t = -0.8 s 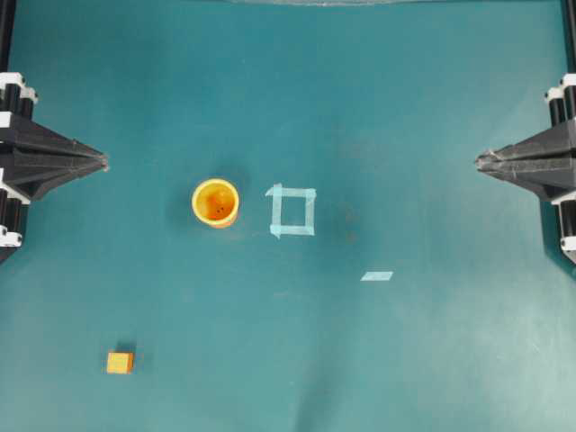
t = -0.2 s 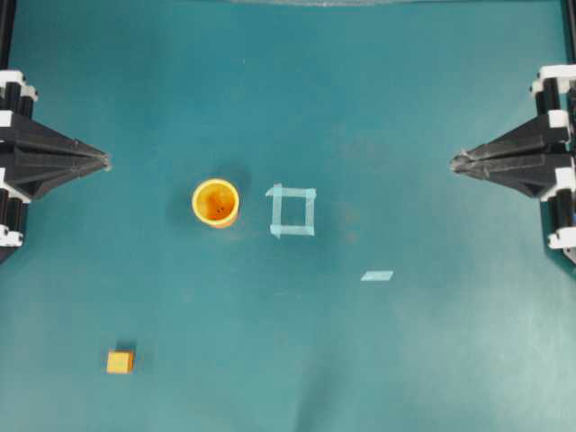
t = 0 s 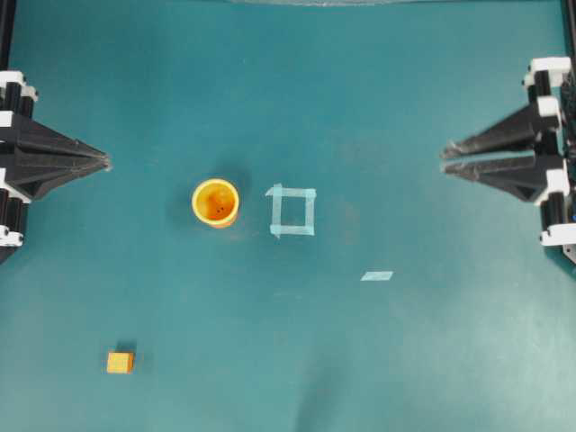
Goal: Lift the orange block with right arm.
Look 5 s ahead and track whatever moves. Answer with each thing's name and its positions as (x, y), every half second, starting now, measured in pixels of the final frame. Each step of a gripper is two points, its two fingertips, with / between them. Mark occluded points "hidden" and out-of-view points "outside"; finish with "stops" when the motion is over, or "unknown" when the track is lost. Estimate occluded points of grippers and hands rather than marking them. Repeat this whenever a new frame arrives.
robot's right gripper: (450, 189)/(446, 142) (412, 205)/(404, 135) (301, 242)/(293, 169) (189, 282)/(193, 215) (135, 334)/(139, 267) (125, 357)/(130, 295) (110, 364)/(116, 307) (105, 378)/(110, 325) (104, 393)/(108, 342) (106, 396)/(107, 347) (107, 396)/(105, 340)

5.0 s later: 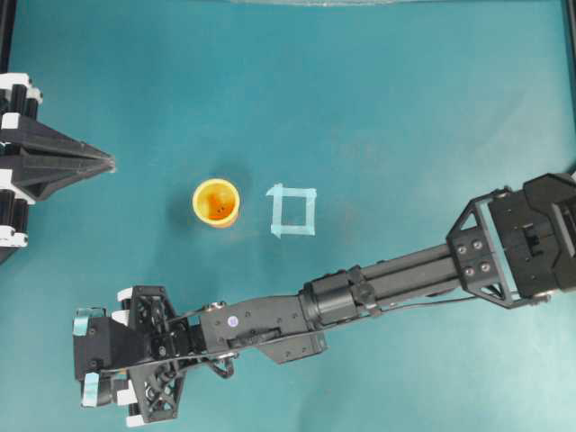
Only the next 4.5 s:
robot's right gripper: (108, 397)/(106, 340) (119, 395)/(117, 340) (120, 388)/(119, 345) (107, 391)/(105, 345) (81, 396)/(79, 345) (73, 393)/(70, 340) stops

